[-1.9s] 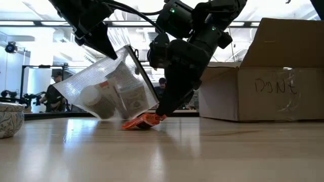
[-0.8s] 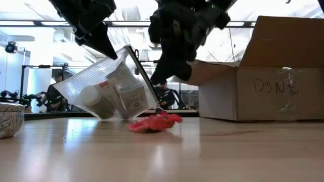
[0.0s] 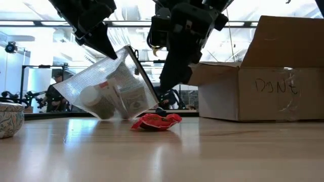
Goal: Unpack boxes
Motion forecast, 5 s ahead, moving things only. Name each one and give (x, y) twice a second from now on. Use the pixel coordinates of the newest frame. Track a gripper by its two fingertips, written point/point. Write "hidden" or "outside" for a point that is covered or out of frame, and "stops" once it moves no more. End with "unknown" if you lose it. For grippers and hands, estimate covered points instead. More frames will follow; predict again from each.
white mesh zipper pouch: (111, 87) (111, 87) (111, 87) (110, 88) (110, 88) (112, 92) (116, 102) (117, 106) stops
red candy packet: (156, 122) (155, 117) (148, 122) (147, 123) (147, 123) (148, 123) (150, 122) (158, 115) (163, 102) (166, 91) (159, 92)
cardboard box: (266, 78) (265, 79) (265, 79) (265, 79) (265, 79) (265, 79) (265, 79) (264, 78) (261, 75) (257, 70) (253, 64)
robot's right gripper: (163, 80)/(161, 91) (167, 104)/(162, 116) (164, 114)/(159, 125) (145, 105)/(148, 120) (134, 115)/(145, 135) (150, 137)/(154, 144) (159, 139)/(159, 140) (167, 121)/(167, 122) (175, 104)/(175, 104) (169, 93)/(169, 93) (160, 94)/(160, 94)

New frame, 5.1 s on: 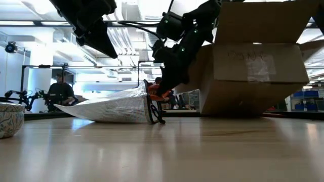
red candy packet: (158, 93) (143, 87) (155, 100) (175, 117) stops
cardboard box: (253, 64) (254, 69) (255, 69) (256, 71) (256, 79) stops
robot's left gripper: (117, 57)/(117, 57) (118, 55)/(118, 55) (119, 54)/(119, 54) (119, 54)/(119, 54) (107, 54)/(107, 54) (17, 28)/outside (31, 73)/outside (106, 73)/(106, 68) (120, 97)/(121, 100) (115, 104)/(116, 107) (105, 107)/(105, 107)
robot's right gripper: (159, 96)/(159, 96) (136, 88)/(136, 88) (137, 93)/(139, 95) (141, 89)/(147, 93) (137, 56)/(139, 66) (137, 56)/(140, 66) (158, 77)/(160, 80) (157, 79)/(159, 82) stops

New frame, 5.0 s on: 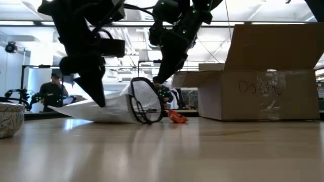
white mesh zipper pouch: (114, 105) (107, 101) (97, 101) (90, 101) stops
round patterned tin: (6, 120) (6, 120) (6, 120) (6, 120) (5, 120) (4, 120) (5, 119) (6, 119) (6, 119) (15, 112) (79, 92)
robot's left gripper: (105, 107)/(105, 107) (70, 104)/(70, 104) (38, 101)/(38, 101) (40, 70)/(28, 51) (8, 99)/outside (3, 109)/outside (4, 100)/outside (12, 106)/outside outside (7, 133)/outside (91, 95)/(98, 91)
robot's right gripper: (159, 80)/(160, 82) (158, 77)/(159, 82) (157, 77)/(158, 81) (156, 76)/(156, 80) stops

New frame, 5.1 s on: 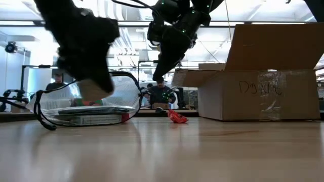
round patterned tin: (95, 88) (103, 96) (98, 100) (100, 101) (106, 100) (103, 102) stops
robot's left gripper: (99, 95)/(109, 92) (102, 100)/(115, 102) (96, 104)/(112, 108) (93, 105)/(115, 109) (104, 97)/(125, 100) (113, 89)/(134, 91) (144, 71)/(159, 73) (160, 95)/(178, 97) (168, 105)/(187, 101) (171, 110)/(189, 102) (170, 112)/(184, 105)
robot's right gripper: (155, 77)/(154, 79) (159, 79)/(158, 82) (158, 79)/(158, 81) (160, 80)/(159, 82) (161, 80)/(160, 82) (161, 80)/(161, 83) (174, 86)/(173, 89) (180, 89)/(179, 91) (182, 90)/(182, 92) stops

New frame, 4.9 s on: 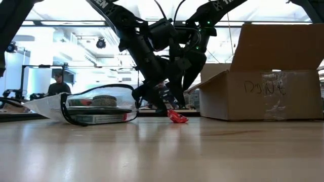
red candy packet: (177, 117) (179, 117) (184, 117) (186, 117) (186, 117) (189, 118) (186, 96) (159, 71) (122, 72) (118, 84) (121, 92)
robot's left gripper: (168, 112)/(184, 105) (173, 110)/(181, 106) (177, 108)/(178, 108) (176, 110)/(182, 106) (178, 122)/(190, 115) (187, 117)/(188, 116) (188, 97)/(188, 97) (158, 69)/(158, 69) (120, 73)/(120, 73) (117, 84)/(117, 84) (119, 89)/(119, 89)
robot's right gripper: (184, 90)/(183, 92) (184, 90)/(183, 92) (184, 90)/(183, 92) (184, 90)/(183, 92) (184, 90)/(183, 92) (184, 90)/(183, 92) (184, 90)/(183, 92) (179, 89)/(178, 90) (173, 85)/(173, 87) (171, 84)/(172, 87) (171, 82)/(171, 86)

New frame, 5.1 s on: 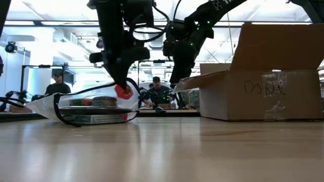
red candy packet: (124, 92) (116, 94) (113, 96) (115, 99) stops
round patterned tin: (105, 103) (100, 103) (97, 104) stops
robot's left gripper: (123, 89)/(123, 89) (112, 92)/(112, 92) (109, 92)/(111, 93) (107, 91)/(115, 94) (113, 84)/(122, 86) (120, 63)/(128, 64) (114, 47)/(121, 47) (93, 39)/(100, 38) (65, 56)/(77, 59) (49, 76)/(65, 84) (46, 83)/(62, 91)
robot's right gripper: (171, 82)/(171, 86) (171, 82)/(171, 86) (171, 82)/(171, 86) (171, 82)/(171, 86) (171, 82)/(171, 86) (171, 82)/(171, 86) (156, 68)/(155, 75) (144, 71)/(144, 77) (145, 76)/(145, 81) (141, 83)/(142, 87) (133, 86)/(134, 91)

